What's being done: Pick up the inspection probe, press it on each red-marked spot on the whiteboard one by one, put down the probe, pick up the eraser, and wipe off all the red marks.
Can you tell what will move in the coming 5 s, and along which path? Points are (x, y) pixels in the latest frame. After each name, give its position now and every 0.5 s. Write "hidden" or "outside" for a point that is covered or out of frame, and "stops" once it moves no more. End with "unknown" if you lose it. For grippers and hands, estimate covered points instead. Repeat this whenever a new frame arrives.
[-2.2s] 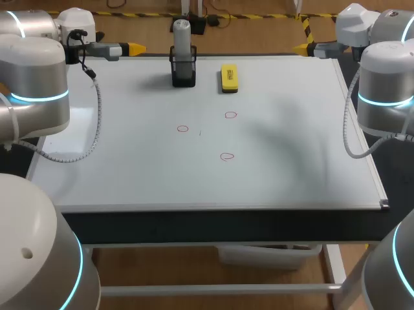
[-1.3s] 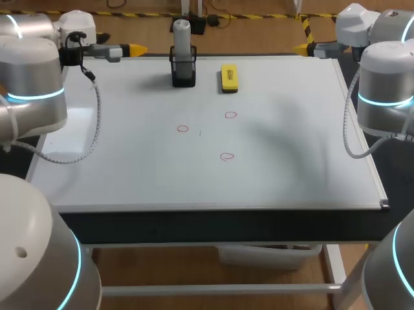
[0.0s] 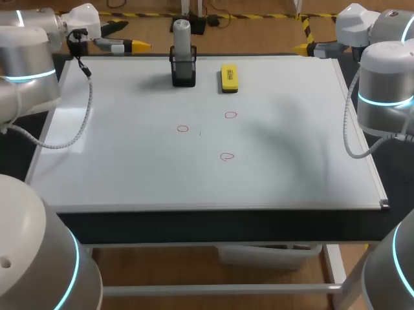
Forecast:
grey inspection probe: (183, 50) (183, 50) (183, 50) (183, 50) (183, 50) (183, 50) (183, 50) (183, 49) (183, 47) (182, 44) (181, 37)
robot's left gripper: (137, 33) (143, 30) (155, 32) (166, 34) (178, 33) (187, 33) (191, 35) (191, 35) (190, 33) (188, 28) (188, 21)

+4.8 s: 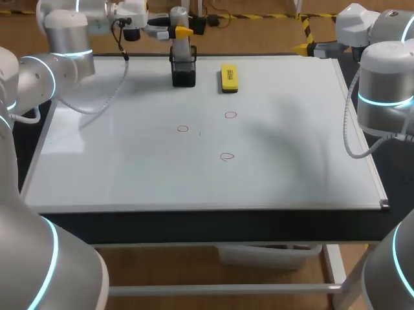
grey inspection probe: (181, 40) (180, 33) (182, 27) (177, 21) (156, 23) (135, 28) (120, 37) (111, 44) stops
robot's left gripper: (188, 24) (187, 17) (189, 9) (183, 3) (164, 5) (141, 12) (124, 19) (116, 28) stops
robot's right gripper: (314, 35) (314, 35) (314, 35) (314, 35) (314, 35) (314, 35) (314, 35) (314, 35) (314, 35) (309, 33) (302, 31)

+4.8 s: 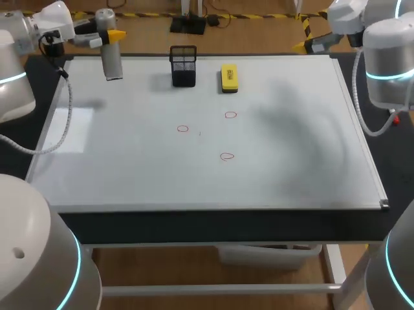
robot's right gripper: (306, 32) (292, 32) (279, 38) (271, 40) (269, 40) (269, 40) (252, 42) (240, 51) (236, 57) stops

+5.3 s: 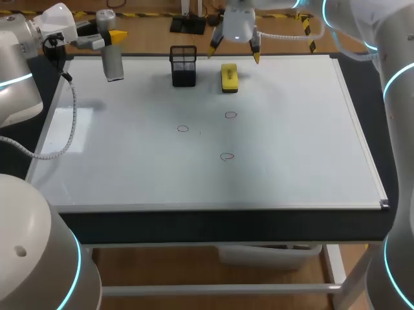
yellow whiteboard eraser: (230, 78) (230, 78) (230, 78) (230, 78) (230, 78) (230, 78) (230, 78) (230, 78) (230, 77) (237, 72) (251, 69)
robot's right gripper: (234, 59) (233, 65) (233, 66) (231, 67) (231, 70) (230, 72) (230, 73) (230, 75) (230, 74) (238, 70) (255, 65)

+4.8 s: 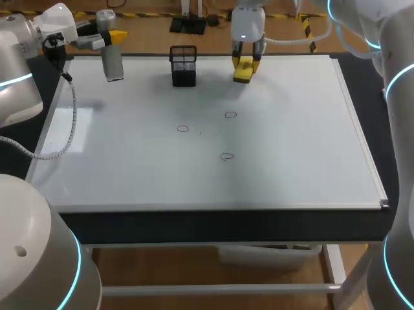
grey inspection probe: (111, 46) (111, 46) (111, 46) (111, 46) (111, 46) (111, 46) (111, 46) (111, 46) (111, 46) (129, 53) (144, 64)
yellow whiteboard eraser: (245, 70) (261, 68) (273, 72) (286, 77) (296, 85) (301, 88) stops
robot's left gripper: (115, 27) (115, 27) (115, 27) (115, 27) (115, 27) (115, 27) (115, 27) (115, 27) (116, 27) (136, 34) (152, 46)
robot's right gripper: (247, 67) (264, 66) (276, 71) (290, 75) (301, 82) (305, 86) (309, 88) stops

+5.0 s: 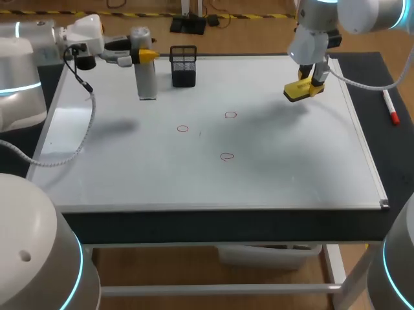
grey inspection probe: (144, 64) (157, 77) (166, 85) (174, 92) (177, 95) (179, 98) (180, 99) (180, 100) (180, 100) (179, 99) (172, 90)
robot's left gripper: (152, 46) (164, 59) (176, 69) (183, 77) (187, 80) (187, 83) (188, 85) (188, 86) (188, 86) (187, 85) (180, 74)

